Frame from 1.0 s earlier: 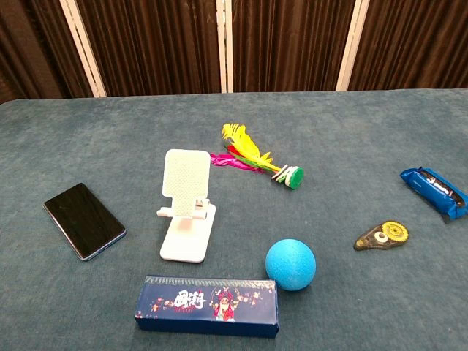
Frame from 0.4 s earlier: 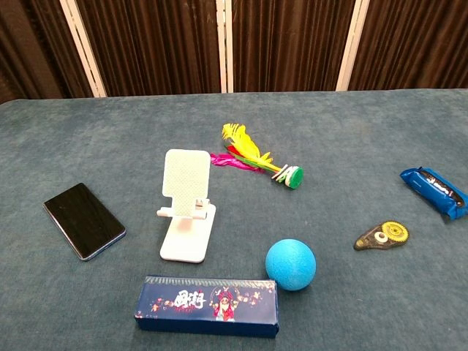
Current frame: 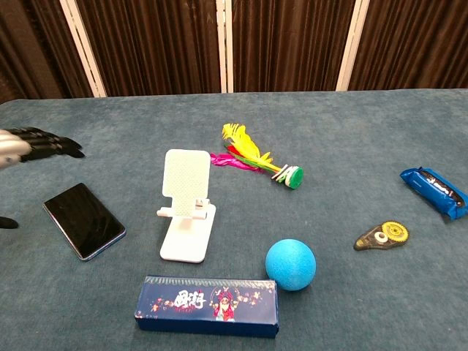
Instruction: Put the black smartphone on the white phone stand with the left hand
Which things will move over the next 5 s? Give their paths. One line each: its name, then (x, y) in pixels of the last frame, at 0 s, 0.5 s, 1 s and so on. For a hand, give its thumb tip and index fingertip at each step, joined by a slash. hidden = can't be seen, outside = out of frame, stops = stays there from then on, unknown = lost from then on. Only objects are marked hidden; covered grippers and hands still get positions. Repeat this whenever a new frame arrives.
black smartphone: (84, 221) (84, 221) (80, 223) (83, 168) (128, 107) (168, 127) (180, 140) (184, 154) (186, 159) stops
left robot hand: (17, 224)/(83, 156) (57, 246)/(116, 206) (63, 245)/(107, 216) (69, 192)/(113, 162) (110, 125)/(158, 107) (147, 138)/(199, 143) (156, 151)/(211, 162) (159, 163)/(215, 179) (159, 168)/(219, 186) (173, 161)/(257, 174) (144, 74)/(197, 0)

